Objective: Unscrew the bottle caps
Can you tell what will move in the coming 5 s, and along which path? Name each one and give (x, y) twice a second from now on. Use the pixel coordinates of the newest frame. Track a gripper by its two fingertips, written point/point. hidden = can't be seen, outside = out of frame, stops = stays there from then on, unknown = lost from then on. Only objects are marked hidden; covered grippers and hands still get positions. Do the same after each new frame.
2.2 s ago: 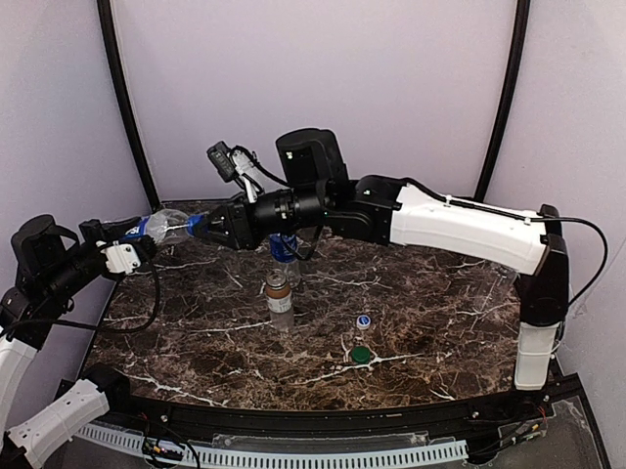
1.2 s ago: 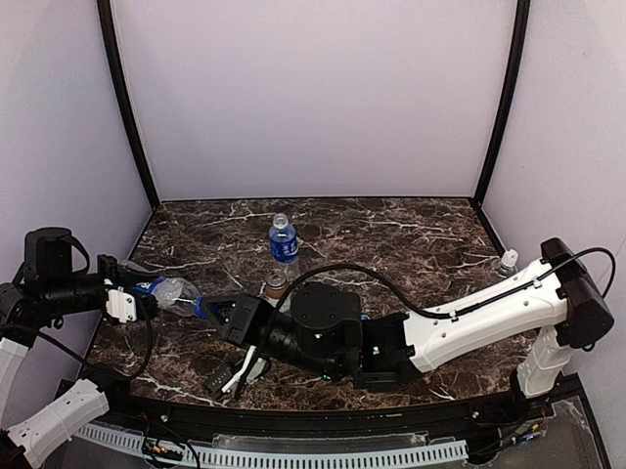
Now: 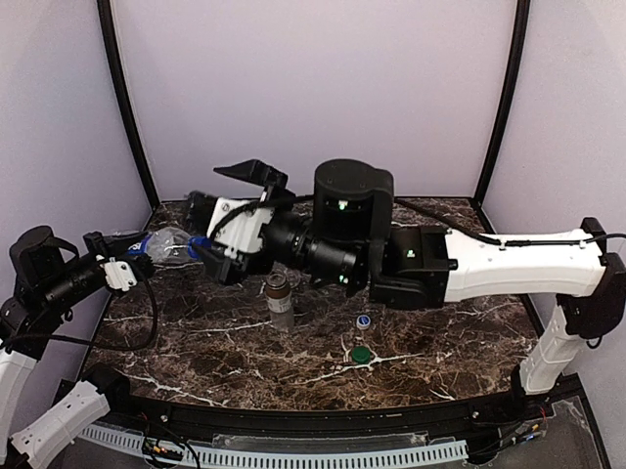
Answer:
Pepsi bottle: (153, 245) (147, 228) (147, 228) (150, 242) (156, 271) (159, 268) (158, 243) (165, 257) (167, 263) (167, 268) (167, 269)
blue bottle cap: (199, 246) (195, 232) (196, 231) (197, 250) (204, 276) (213, 266) hidden (362, 294) stops
robot's left gripper: (146, 233)/(151, 245) (134, 213)/(140, 224) (135, 213)/(141, 225) (139, 220)/(144, 232) (155, 261)/(157, 273) (154, 260)/(157, 272) (164, 252)/(170, 263) (177, 267)/(181, 276) (177, 269)/(181, 278) (181, 275)/(183, 291) (182, 275)/(183, 293)
robot's right gripper: (194, 243)/(217, 174) (190, 215)/(217, 203) (190, 232)/(203, 229) (193, 245)/(200, 237) (206, 307)/(201, 294) (241, 179)/(247, 163) (377, 241)/(386, 239) (361, 295)/(369, 293) (344, 299)/(377, 288) (275, 185)/(303, 162) (160, 246)/(172, 209)

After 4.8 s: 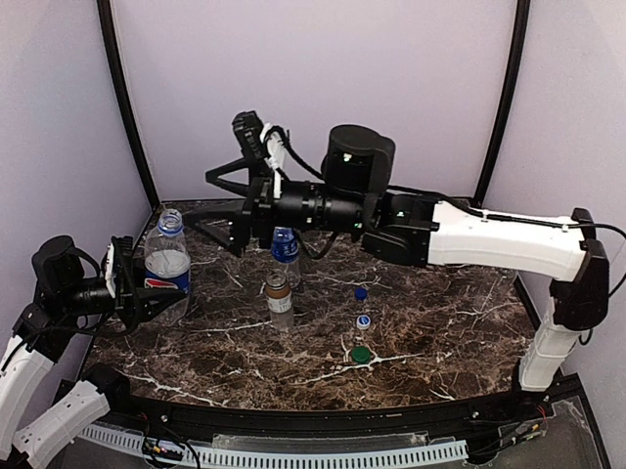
Pepsi bottle: (167, 269) (167, 269) (169, 273) (212, 293) (256, 338) (270, 345) (274, 342) stops
robot's left gripper: (182, 275)/(183, 292) (182, 275)/(183, 293) (182, 277)/(184, 298) (184, 278)/(186, 325) (170, 274)/(191, 294) (162, 267)/(185, 285) stops
robot's right gripper: (187, 218)/(207, 179) (152, 231)/(159, 209) (159, 231)/(161, 223) (195, 250)/(199, 239) (237, 337)/(239, 325) (249, 322)/(252, 310) (249, 330)/(256, 302) (233, 310)/(250, 263) (397, 189)/(439, 184) (491, 255)/(529, 255) (499, 257)/(517, 259)

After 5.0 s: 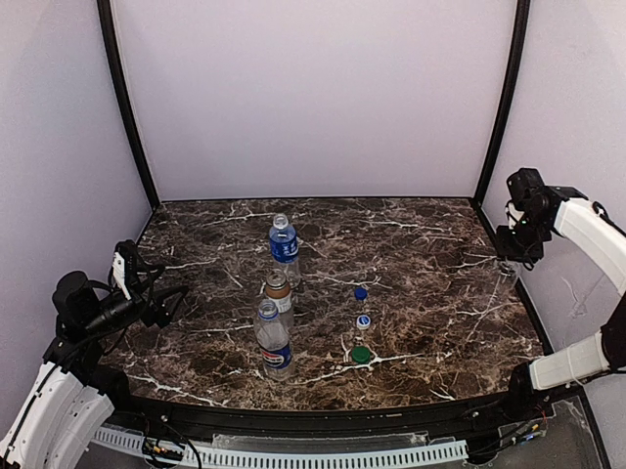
clear unlabeled bottle: (496, 285) (488, 262) (431, 224) (325, 231) (219, 238) (147, 234) (134, 211) (134, 211) (131, 228) (139, 280) (140, 269)
white bottle cap: (510, 258) hidden hidden hidden hidden (180, 204) (176, 200) (177, 204) (176, 226) (181, 285) (175, 263)
robot's left gripper: (163, 267)/(186, 287) (164, 267)/(186, 287) (155, 247)/(178, 275) (138, 218)/(156, 269) (150, 235)/(162, 276) (147, 232)/(158, 263) (120, 190)/(137, 219) (118, 188)/(134, 216) (124, 206)/(136, 238) (145, 259)/(149, 297) (142, 251)/(149, 288)
robot's right gripper: (499, 257)/(516, 258) (501, 255)/(511, 256) (423, 147)/(434, 146) (194, 196)/(204, 189) (167, 215)/(175, 207) (163, 225)/(187, 208) (167, 205)/(190, 200) (168, 212)/(175, 211) (168, 244)/(174, 234) (181, 298)/(174, 282) (178, 289)/(159, 240)

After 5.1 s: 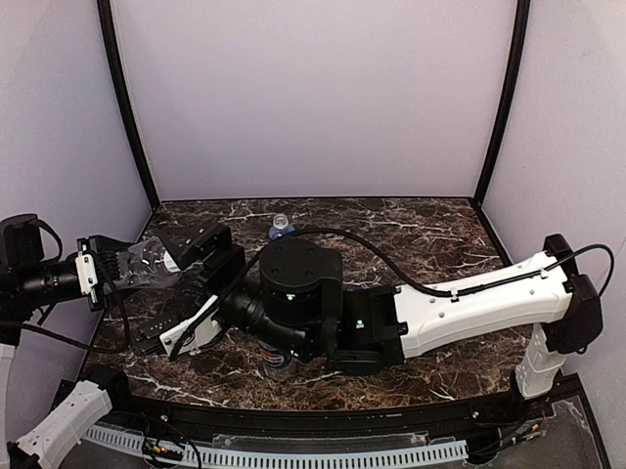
clear unlabeled bottle: (140, 266) (138, 229) (134, 218) (134, 217) (133, 218) (136, 239) (145, 287) (144, 276) (145, 231) (135, 216) (134, 216)
white bottle cap: (174, 258) (176, 218) (174, 210) (175, 210) (175, 211) (178, 236) (186, 293) (186, 279) (180, 220) (173, 206) (176, 211)
robot's left gripper: (141, 246)/(149, 283) (124, 208)/(141, 238) (114, 196)/(131, 223) (115, 197)/(132, 224) (114, 194)/(131, 221) (128, 216)/(141, 248) (150, 270)/(153, 305) (147, 261)/(152, 297) (132, 216)/(147, 246) (116, 193)/(133, 220) (116, 195)/(132, 221)
robot's right gripper: (175, 289)/(160, 235) (173, 187)/(208, 152) (154, 205)/(188, 198) (167, 206)/(179, 207) (168, 212)/(177, 212) (173, 249)/(178, 234) (190, 310)/(182, 300) (189, 291)/(159, 267) (157, 250)/(173, 171) (155, 180)/(188, 172) (165, 220)/(179, 220)

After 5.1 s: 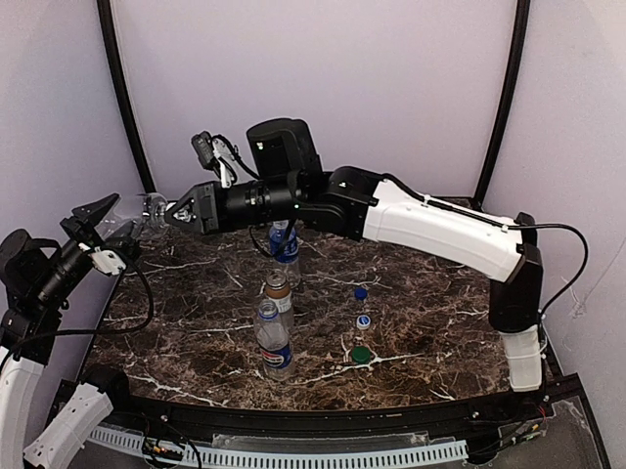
clear unlabeled bottle: (134, 216) (133, 230) (143, 271) (140, 264) (149, 226) (158, 247) (158, 250) (158, 251) (161, 255) stops
white bottle cap: (177, 212) (178, 230) (188, 280) (202, 200) hidden hidden hidden (359, 270) stops
robot's left gripper: (116, 195)/(132, 221) (124, 207)/(137, 238) (145, 253)/(152, 289) (144, 244)/(154, 278) (141, 225)/(158, 248) (157, 253)/(172, 267) (158, 251)/(172, 267) (158, 251)/(172, 266) (166, 253)/(176, 275) (168, 257)/(174, 283) (168, 256)/(173, 283)
robot's right gripper: (167, 218)/(178, 218) (171, 241)/(177, 231) (188, 296)/(182, 282) (206, 200)/(209, 183) (360, 138)/(370, 135) (354, 249)/(363, 246) (356, 271)/(364, 268) (350, 277)/(375, 269) (324, 196)/(354, 183) (171, 218)/(187, 184) (155, 231)/(163, 207)

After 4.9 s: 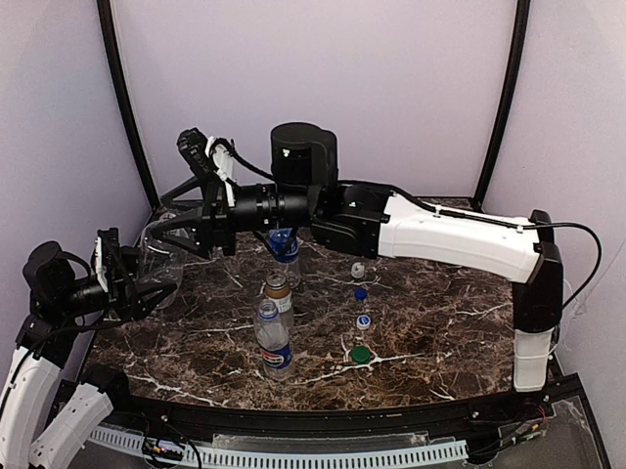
clear unlabeled bottle: (162, 261) (160, 258) (229, 177) (317, 121) (302, 207) (293, 231) stops
robot's left gripper: (168, 257)/(174, 284) (167, 254)/(173, 280) (162, 244)/(176, 287) (163, 254)/(181, 291) (168, 268)/(187, 300) (168, 267)/(187, 300) (168, 267)/(186, 300) (168, 267)/(186, 300) (168, 266)/(186, 299) (159, 261)/(183, 288) (117, 262)/(153, 266)
robot's right gripper: (155, 231)/(164, 203) (156, 227)/(160, 219) (195, 182)/(202, 173) (317, 92)/(326, 88) (296, 182)/(302, 177) (290, 203)/(295, 199) (288, 208)/(293, 204) (286, 210)/(294, 203) (283, 210)/(299, 197) (305, 138)/(332, 131) (461, 199)/(495, 208)

